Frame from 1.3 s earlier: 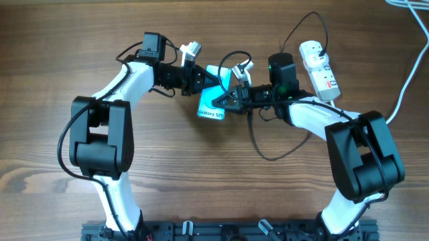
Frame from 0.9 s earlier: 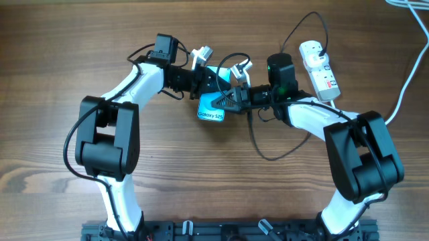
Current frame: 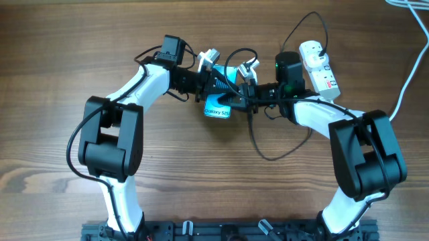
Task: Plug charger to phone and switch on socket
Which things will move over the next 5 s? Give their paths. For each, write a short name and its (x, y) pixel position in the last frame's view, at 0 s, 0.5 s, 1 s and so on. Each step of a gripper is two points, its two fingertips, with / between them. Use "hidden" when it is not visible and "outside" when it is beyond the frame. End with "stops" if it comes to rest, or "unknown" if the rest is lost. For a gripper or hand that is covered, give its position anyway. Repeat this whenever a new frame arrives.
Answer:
blue Galaxy S25 phone: (221, 91) (224, 91) (227, 91) (228, 91) (220, 93) (211, 95) (202, 106) (207, 111) (203, 112) stops
robot's left gripper: (235, 95)/(237, 89) (234, 93)/(236, 86) (233, 91)/(235, 88) (234, 91)/(234, 89) (233, 90)/(233, 89) (217, 90)/(217, 90) (203, 106)/(204, 105) (208, 110)/(209, 110) (204, 111)/(204, 110) stops
robot's right gripper: (220, 102)/(220, 103) (226, 101)/(226, 101) (227, 101)/(228, 101) (228, 103)/(228, 104) (227, 102)/(227, 105) (228, 92)/(229, 98) (224, 103)/(235, 109) (246, 103)/(263, 107) (250, 117)/(250, 117) (249, 127)/(252, 126) (251, 132)/(254, 132)

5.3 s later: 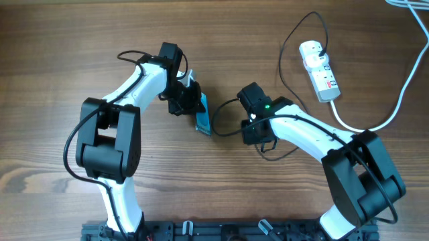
robot's right gripper: (254, 137)/(257, 137) (262, 147)/(274, 146) (250, 130)/(269, 128) (244, 128)/(270, 121) (256, 128)/(264, 126) (256, 127)/(263, 124) (254, 125)/(260, 122) (255, 125)/(262, 123) (257, 127)/(262, 125) stops

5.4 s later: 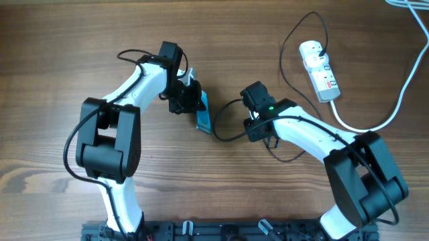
blue Galaxy S25 phone: (203, 111) (208, 106) (209, 97) (208, 88) (207, 83) (205, 89) (204, 91) (203, 85) (205, 86) (203, 87) (201, 91)
black charger cable: (294, 90) (293, 90) (288, 93) (281, 95) (274, 97) (268, 100) (264, 101) stops
robot's left gripper: (204, 109)/(204, 109) (209, 105)/(209, 104) (214, 98)/(214, 98) (209, 79)/(209, 79) (211, 81)/(211, 81) (210, 91)/(210, 91) (209, 91)/(208, 90) (207, 82)/(207, 81) (211, 84)/(211, 84) (208, 85)/(208, 85) (206, 89)/(206, 89)
robot's right gripper: (259, 129)/(259, 129) (257, 129)/(257, 129) (245, 131)/(246, 131) (226, 132)/(226, 131) (223, 132)/(223, 132) (215, 144)/(215, 144) (205, 145)/(205, 145) (206, 137)/(206, 137) (203, 134)/(203, 134) (200, 136)/(200, 136) (198, 140)/(199, 140)

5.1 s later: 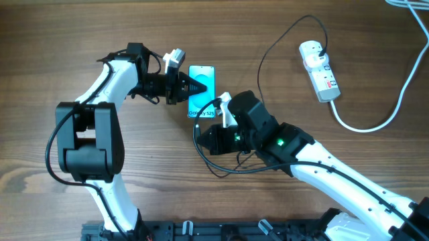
blue Galaxy S25 phone: (201, 92) (201, 92) (201, 92) (201, 88) (201, 88) (205, 99) (211, 119) (230, 140) (236, 137) (238, 132) (238, 131)
black charger cable: (261, 101) (262, 101) (261, 99) (260, 98) (261, 98) (272, 96) (291, 94) (301, 94) stops
robot's left gripper: (206, 90)/(206, 89) (206, 90)/(206, 90) (206, 90)/(206, 90) (206, 86)/(206, 86) (206, 85)/(206, 85) (206, 88)/(206, 88) (208, 114)/(208, 113) (235, 143)/(236, 142) (241, 134)/(241, 133) stops
robot's right gripper: (199, 141)/(199, 141) (202, 139)/(202, 139) (199, 134)/(199, 134) (200, 131)/(201, 131) (202, 130)/(202, 130) (235, 134)/(235, 134) (268, 129)/(268, 129) (285, 133)/(285, 133) stops

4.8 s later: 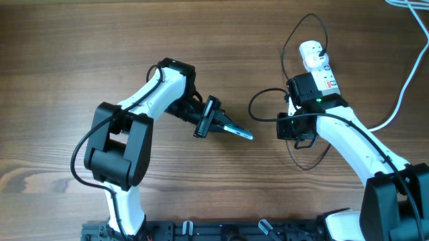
robot's right gripper: (285, 133)/(286, 133) (285, 132)/(285, 132) (285, 131)/(285, 131) (285, 131)/(285, 131) (285, 131)/(285, 131) (285, 131)/(285, 131) (285, 131)/(285, 131) (285, 131)/(285, 131) (285, 131)/(285, 131) (282, 132)/(282, 132) (265, 137)/(265, 137)

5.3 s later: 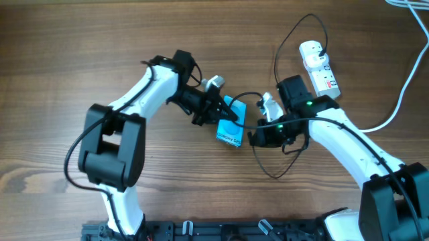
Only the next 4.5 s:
blue Galaxy S25 phone: (231, 121) (212, 128) (215, 131) (223, 136) (227, 137) (217, 126) (216, 121) (204, 119) (196, 137) (198, 143)
black charger cable: (287, 99) (273, 109) (273, 122) (269, 129) (267, 132) (270, 127) (277, 122) (283, 120) (287, 119) (288, 119)
robot's left gripper: (236, 120)/(237, 120) (218, 126)/(219, 125) (222, 129)/(222, 129) (237, 138)/(238, 137) (241, 135)/(241, 134) (229, 123)/(229, 122) (229, 113)/(229, 113) (200, 114)/(201, 114) (193, 127)/(195, 126) (191, 136)/(199, 134)
robot's right gripper: (251, 143)/(251, 143) (226, 164)/(226, 163) (219, 190)/(220, 190) (198, 218)/(199, 218) (194, 213)/(194, 213) (221, 192)/(221, 192) (227, 179)/(228, 179) (241, 177)/(241, 177) (247, 174)/(248, 174) (248, 174)/(248, 174)

